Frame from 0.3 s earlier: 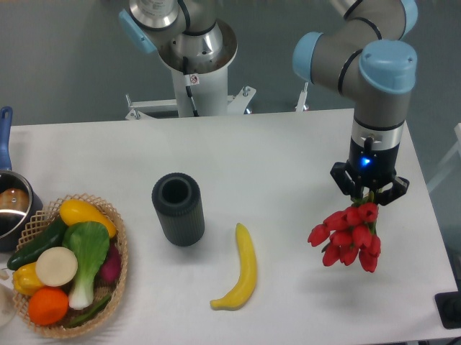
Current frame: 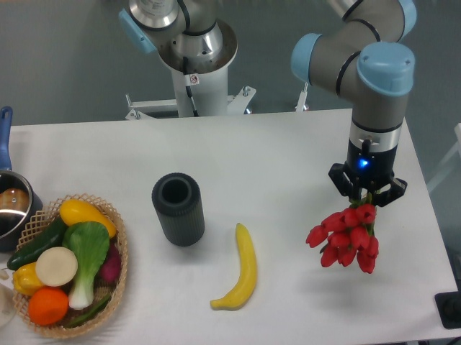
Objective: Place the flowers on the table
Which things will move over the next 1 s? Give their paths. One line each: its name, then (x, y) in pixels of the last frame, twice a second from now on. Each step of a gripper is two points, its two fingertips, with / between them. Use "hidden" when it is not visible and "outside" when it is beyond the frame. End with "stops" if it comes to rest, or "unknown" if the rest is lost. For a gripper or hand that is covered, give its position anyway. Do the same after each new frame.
red tulip bouquet: (348, 233) (319, 243) (295, 253)
black robot gripper: (359, 202)/(374, 205) (326, 221)/(339, 226) (303, 233)/(316, 241)

